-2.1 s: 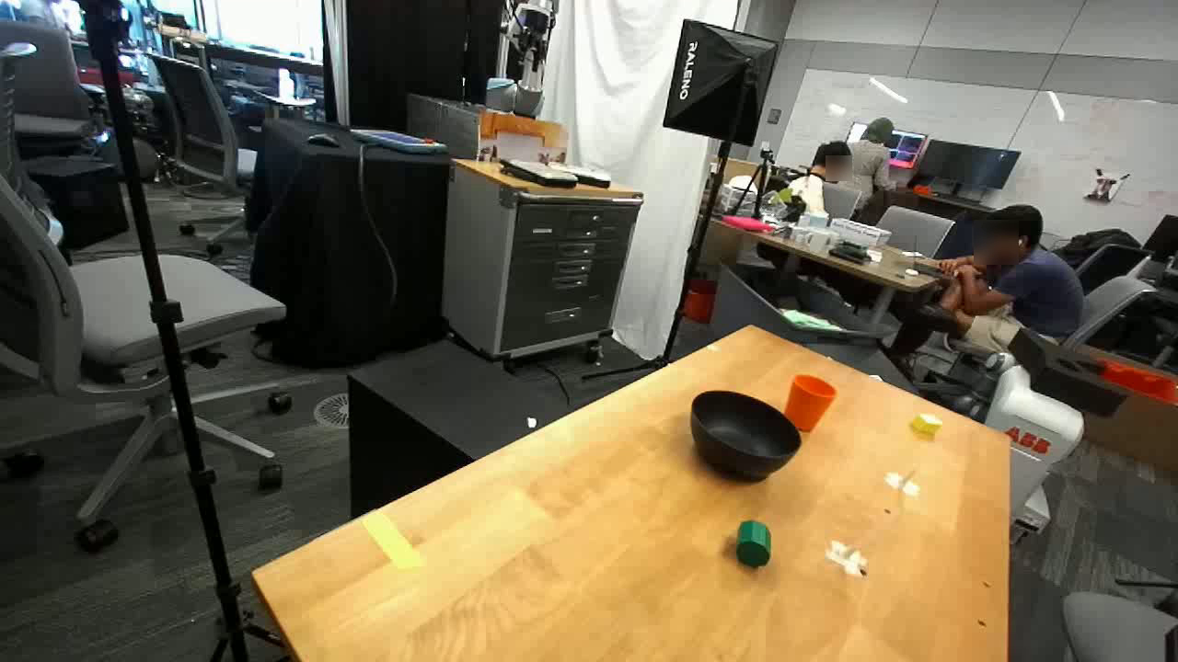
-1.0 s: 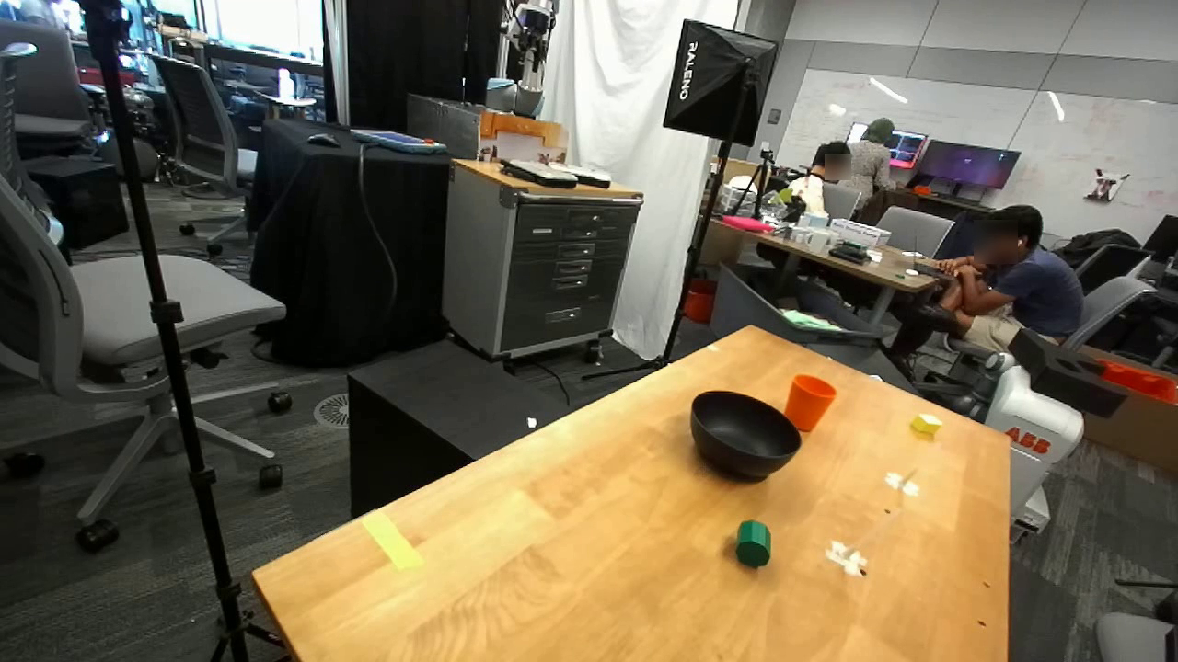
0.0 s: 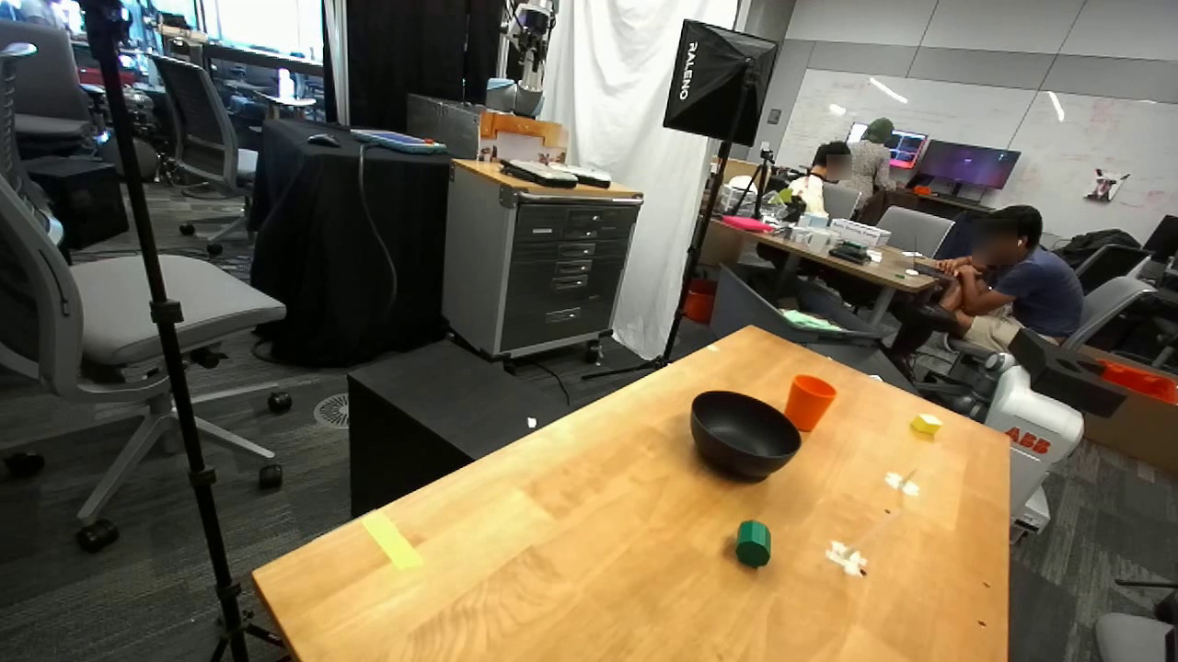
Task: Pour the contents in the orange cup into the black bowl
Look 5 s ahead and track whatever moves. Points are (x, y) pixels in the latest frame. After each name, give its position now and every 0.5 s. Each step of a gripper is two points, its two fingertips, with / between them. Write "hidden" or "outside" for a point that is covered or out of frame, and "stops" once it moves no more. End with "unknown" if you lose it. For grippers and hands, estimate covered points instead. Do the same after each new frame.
gripper: outside outside (1130, 143)/(1169, 91) (1058, 85)/(1041, 30) (1043, 95)/(1019, 44) (1027, 95)/(999, 46) (974, 47)/outside (925, 114)/(876, 79) (892, 154)/(840, 127) (865, 198)/(815, 176) (865, 233)/(817, 214)

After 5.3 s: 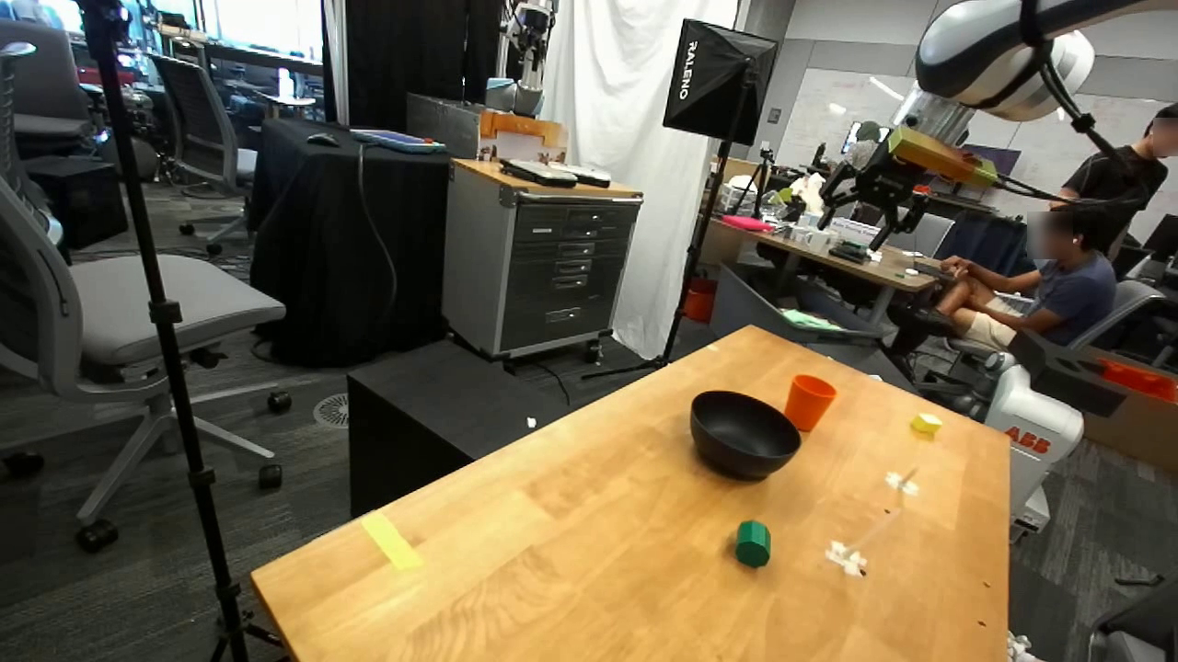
gripper: (872, 248)/(823, 230) (874, 278)/(827, 262) (857, 305)/(812, 291) (844, 330)/(800, 318) (848, 340)/(803, 328) (872, 357)/(825, 346) (894, 366)/(845, 358) (891, 373)/(844, 368) (881, 383)/(835, 378) (877, 394)/(831, 390) (868, 393)/(823, 389)

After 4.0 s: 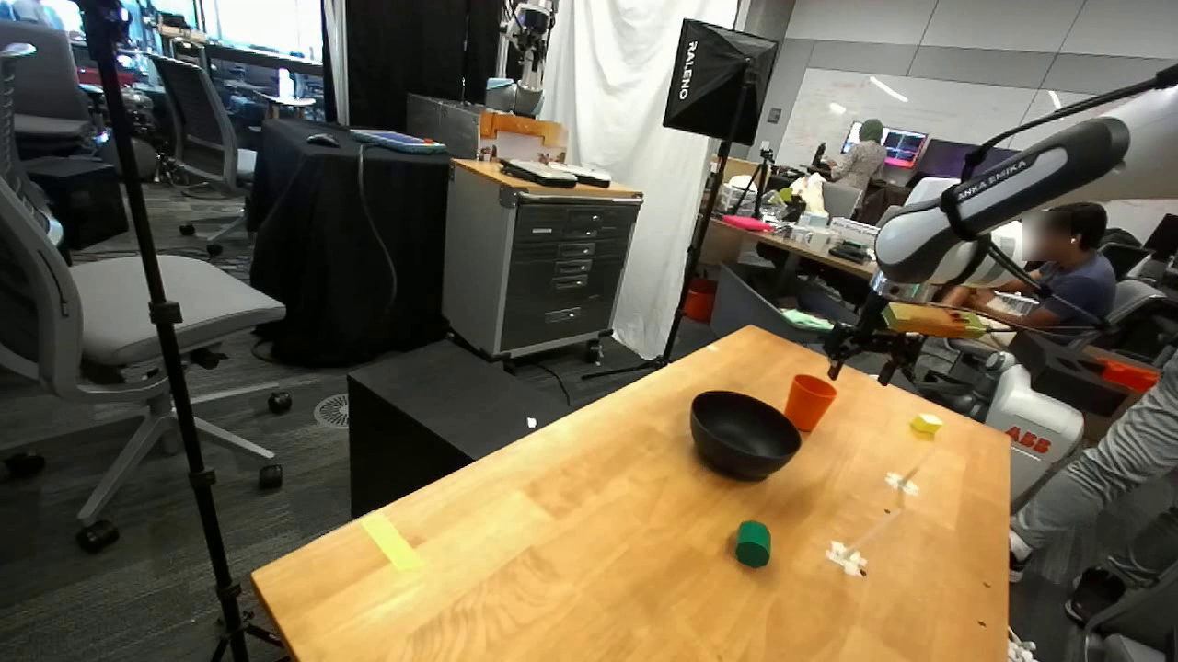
orange cup: (808, 403) (808, 403) (808, 403) (808, 403) (808, 403) (803, 397) (795, 390) (786, 381) (784, 363) (795, 356) (796, 373)
gripper: (881, 383)/(835, 378) (877, 394)/(831, 390) (868, 393)/(823, 389) (859, 395)/(814, 390) (845, 394)/(813, 390) (827, 394)/(821, 393) (820, 392)/(816, 391) (806, 378)/(804, 378) (801, 357)/(798, 357) (820, 350)/(817, 351) (818, 372)/(816, 373)

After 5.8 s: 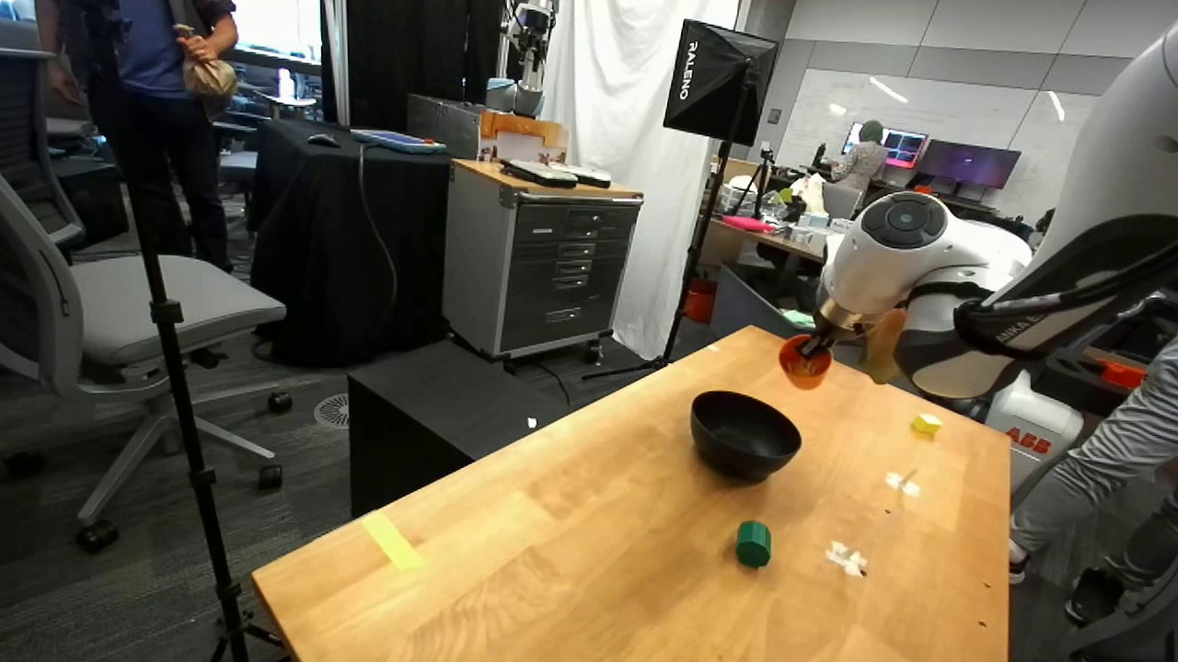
orange cup: (804, 360) (796, 379) (787, 387) (776, 381) (769, 370) (794, 342) (804, 369) (784, 396) (769, 388) (768, 377) (765, 368)
yellow and white discs: (803, 370) (792, 387) (781, 394) (769, 386) (762, 374) (787, 347) (798, 374) (779, 400) (764, 392) (765, 382) (763, 373)
gripper: (818, 348)/(816, 350) (816, 362)/(814, 364) (797, 378)/(794, 381) (782, 368)/(779, 370) (781, 357)/(778, 359) (810, 317)/(808, 319) (818, 350)/(816, 353) (794, 376)/(791, 378) (781, 369)/(779, 371) (783, 358)/(781, 360) (780, 351)/(777, 353)

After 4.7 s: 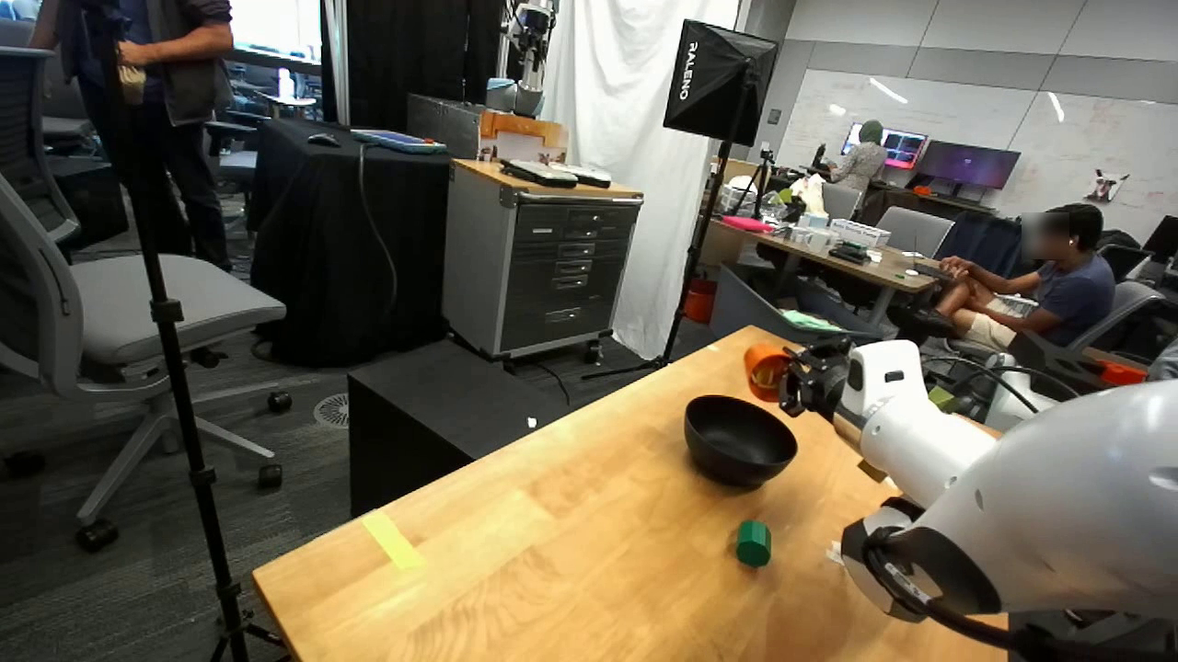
orange cup: (768, 371) (762, 365) (754, 355) (746, 345) (742, 337) (756, 341) (763, 345) (761, 337) (754, 325) (752, 313) (753, 306)
yellow and white discs: (766, 377) (761, 370) (752, 361) (744, 352) (742, 347) (748, 392) (735, 436) (730, 444) stops
gripper: (783, 354)/(780, 357) (777, 349)/(775, 352) (769, 348)/(767, 350) (754, 328)/(752, 331) (758, 322)/(756, 324) (771, 326)/(769, 328) (779, 331)/(777, 333) (776, 324)/(773, 326) (768, 307)/(765, 310) (769, 297)/(766, 300) (770, 289)/(767, 292)

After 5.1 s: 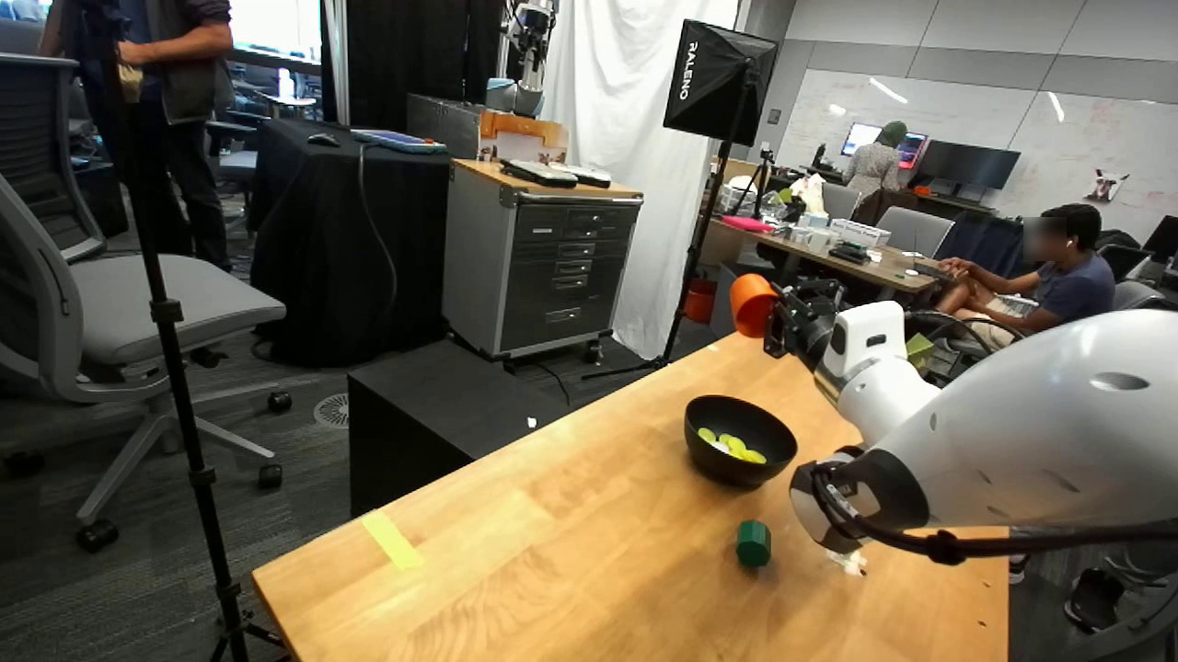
orange cup: (753, 305) (760, 320) (768, 339) (774, 315) (791, 291) (808, 263) (850, 267) (902, 260) (924, 239) (902, 232) (860, 254)
gripper: (770, 289)/(767, 292) (776, 307)/(774, 309) (784, 326)/(782, 328) (790, 302)/(788, 304) (811, 271)/(808, 274) (826, 246)/(824, 247) (867, 256)/(864, 257) (929, 249)/(926, 250) (949, 228)/(946, 227) (929, 231)/(927, 229) (884, 254)/(881, 253)

